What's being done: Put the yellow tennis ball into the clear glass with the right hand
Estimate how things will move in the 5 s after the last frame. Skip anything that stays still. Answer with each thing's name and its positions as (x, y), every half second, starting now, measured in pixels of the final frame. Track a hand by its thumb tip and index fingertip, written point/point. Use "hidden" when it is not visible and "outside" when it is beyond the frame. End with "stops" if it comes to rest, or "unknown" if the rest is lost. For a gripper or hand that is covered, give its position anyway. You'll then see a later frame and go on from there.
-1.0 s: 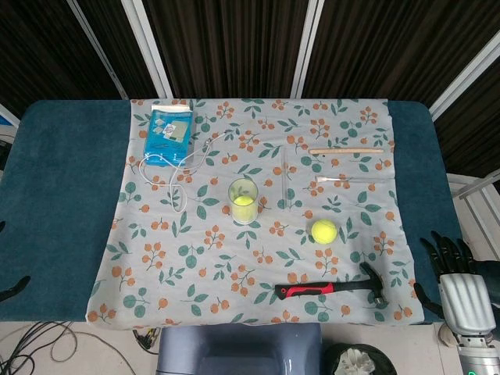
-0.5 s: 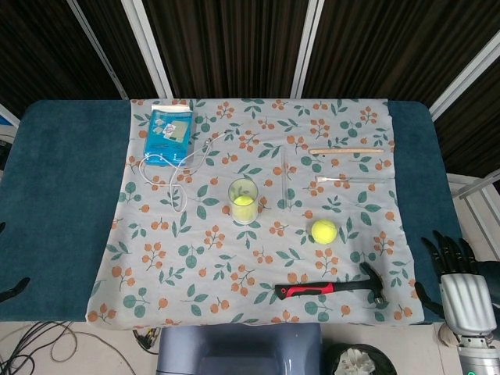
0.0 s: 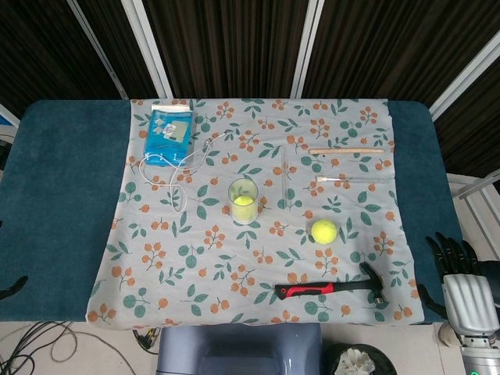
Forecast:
yellow tennis ball: (323, 231) (323, 231) (323, 231) (323, 231) (323, 231) (323, 231) (321, 225) (320, 199) (288, 183) (258, 188) (251, 183)
left robot hand: (27, 277)/(1, 223) (32, 278)/(9, 223) stops
right robot hand: (419, 285)/(427, 237) (395, 282)/(394, 232) (357, 265)/(348, 214) (336, 256)/(328, 209) (328, 249)/(321, 210) (322, 246)/(316, 218) (317, 239)/(314, 213) (316, 214)/(313, 185) (284, 199)/(279, 170) (255, 204)/(248, 175) (248, 199)/(241, 171)

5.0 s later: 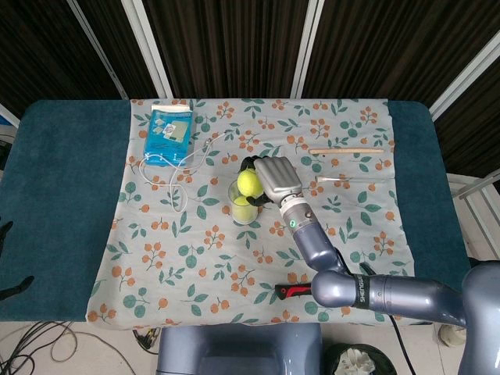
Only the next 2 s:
yellow tennis ball: (251, 183) (245, 198) stops
right robot hand: (248, 198)/(241, 171) (244, 198)/(236, 159) (280, 179)/(277, 131) (370, 220)/(372, 172) (420, 266)/(424, 220)

